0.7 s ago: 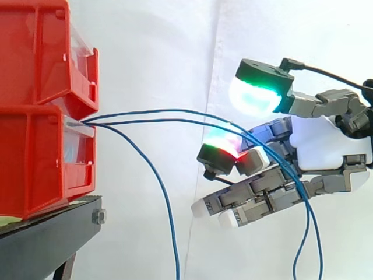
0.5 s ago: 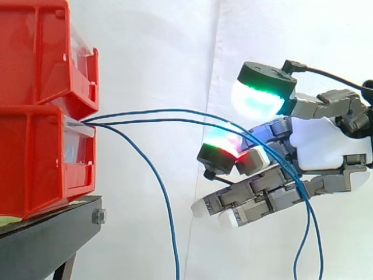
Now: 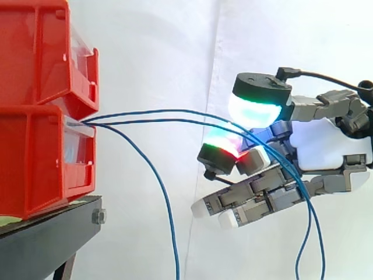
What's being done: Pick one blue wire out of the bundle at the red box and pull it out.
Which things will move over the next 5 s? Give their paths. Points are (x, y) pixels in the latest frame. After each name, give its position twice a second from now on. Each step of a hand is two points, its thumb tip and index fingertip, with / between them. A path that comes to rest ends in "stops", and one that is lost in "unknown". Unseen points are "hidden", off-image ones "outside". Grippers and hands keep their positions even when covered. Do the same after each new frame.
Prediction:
blue wire: (249, 134) (248, 133) (248, 133) (257, 122) (268, 108) (280, 94) (275, 75) (273, 70) stops
blue wire: (247, 137) (246, 136) (246, 134) (235, 148) (222, 166) (209, 184) (144, 180) (155, 184) stops
robot hand with glowing fingertips: (249, 119)/(226, 134) (249, 120)/(228, 134) (248, 121)/(229, 133) (262, 114)/(242, 125) (280, 104)/(258, 114) (297, 94)/(274, 103) (291, 76)/(267, 82) (290, 70)/(266, 76) stops

